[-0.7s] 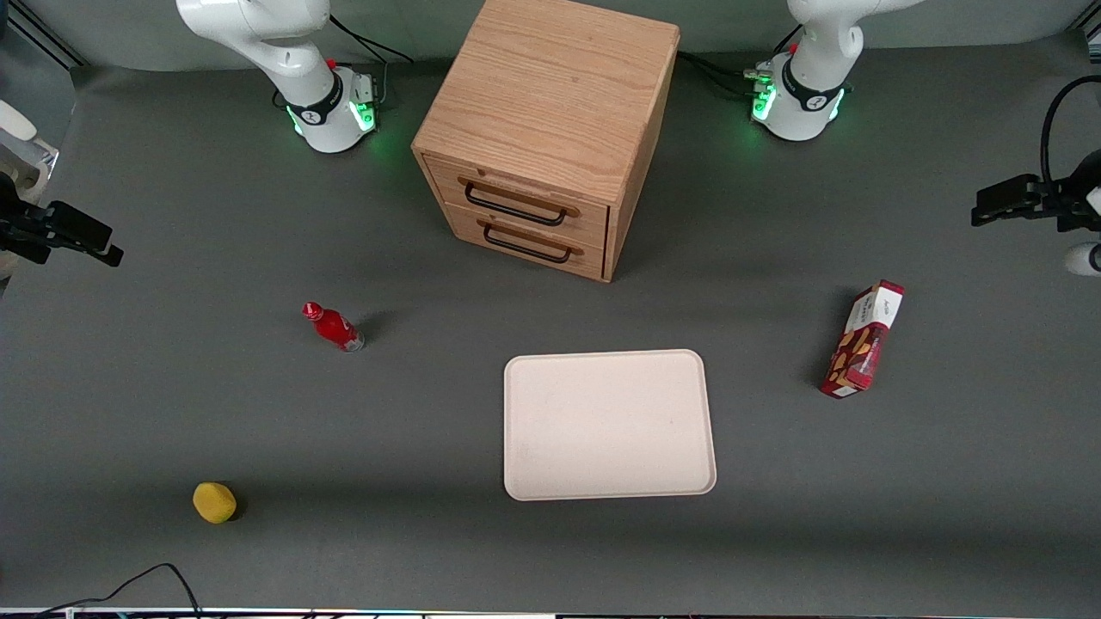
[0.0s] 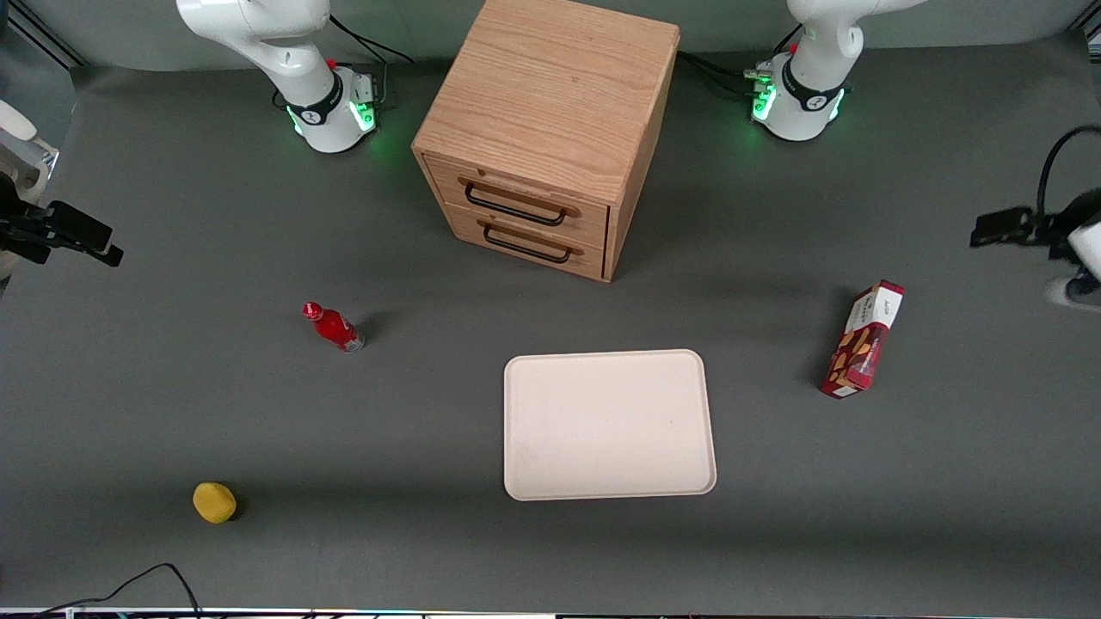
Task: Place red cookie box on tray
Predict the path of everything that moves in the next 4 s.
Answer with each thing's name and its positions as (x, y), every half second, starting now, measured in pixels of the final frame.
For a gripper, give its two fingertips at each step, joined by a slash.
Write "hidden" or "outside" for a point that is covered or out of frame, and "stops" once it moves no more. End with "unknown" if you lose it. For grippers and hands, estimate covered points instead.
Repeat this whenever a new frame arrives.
red cookie box: (862, 340) (862, 340) (860, 339) (844, 331) (827, 322) (772, 352) (688, 411) stops
right gripper: (970, 242)/(979, 218) (905, 288)/(924, 282) (847, 326)/(875, 335) (827, 319)/(859, 322) (807, 312)/(843, 310) (751, 344)/(787, 339) (669, 404)/(700, 401) (799, 320)/(819, 307) (929, 236)/(938, 213)

